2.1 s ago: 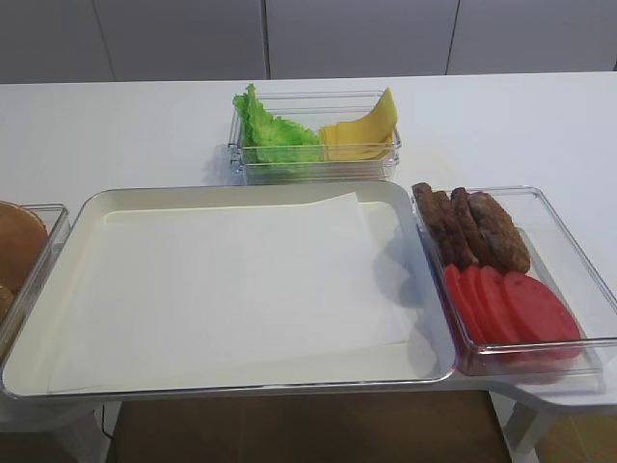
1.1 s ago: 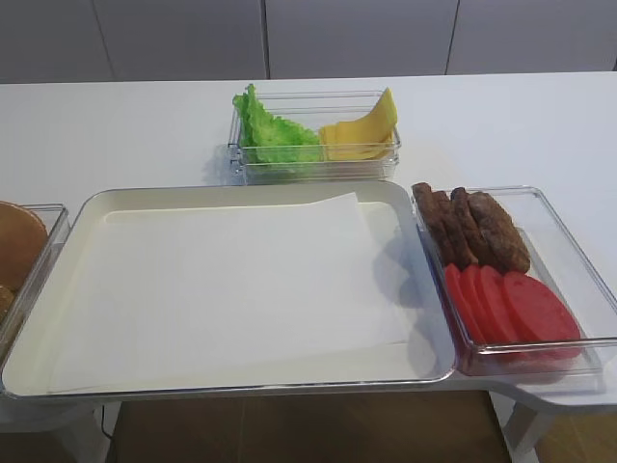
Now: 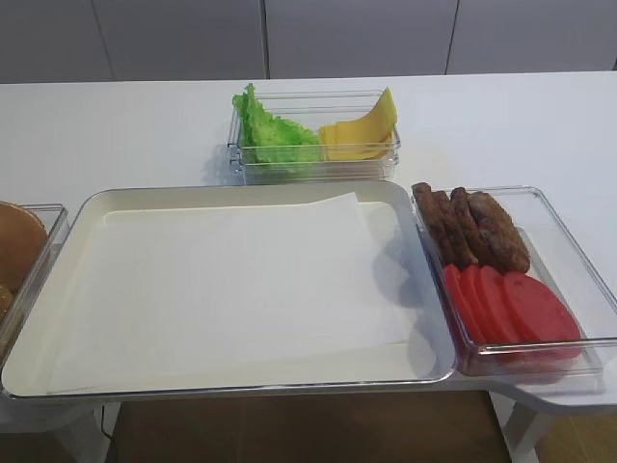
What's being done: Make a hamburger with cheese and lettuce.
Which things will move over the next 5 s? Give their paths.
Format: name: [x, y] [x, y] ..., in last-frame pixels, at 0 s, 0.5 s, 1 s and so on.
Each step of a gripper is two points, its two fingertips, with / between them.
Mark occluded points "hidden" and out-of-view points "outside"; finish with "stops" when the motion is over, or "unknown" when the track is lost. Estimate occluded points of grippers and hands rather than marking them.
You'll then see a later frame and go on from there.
bottom bun half: [15, 244] [15, 244] [15, 244] [15, 244] [15, 244] [15, 244] [15, 244] [16, 242] [17, 236] [14, 210] [6, 141]

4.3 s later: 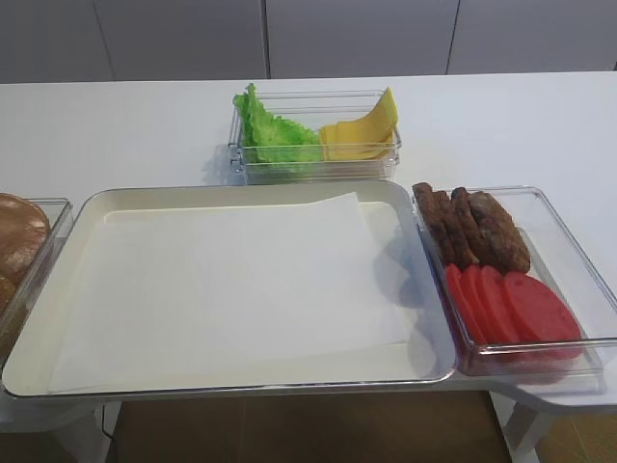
bottom bun half: [16, 234] [9, 166] [9, 120] [45, 145] [116, 170] [179, 220] [195, 229] [197, 233] [200, 240] [202, 246] [204, 247]
robot's left gripper: outside outside outside [15, 121]/[28, 129] [108, 143]/[121, 153] [194, 190]/[205, 201] [204, 197]/[214, 207] [204, 198]/[215, 207] [210, 212]/[221, 221] stops

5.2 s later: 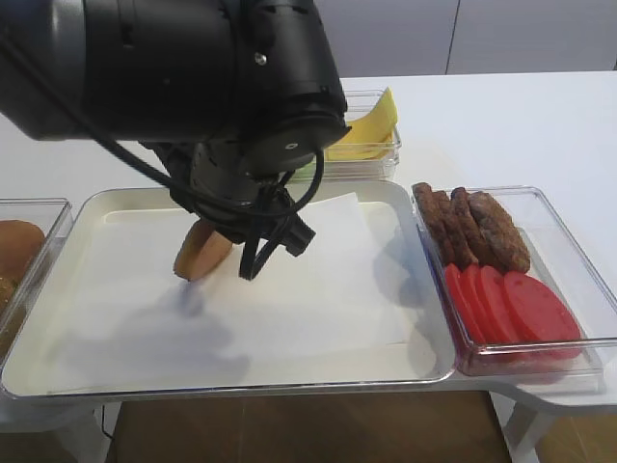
bottom bun half: [205, 248] [206, 255] [218, 261] [239, 270] stops
robot's left gripper: [207, 211]/[224, 223] [204, 218]/[232, 238] [219, 230]/[249, 249] [240, 237]/[270, 255] [247, 238]/[277, 256] [233, 258]/[261, 274] [124, 206]/[152, 215] [20, 173]/[52, 177] outside outside outside

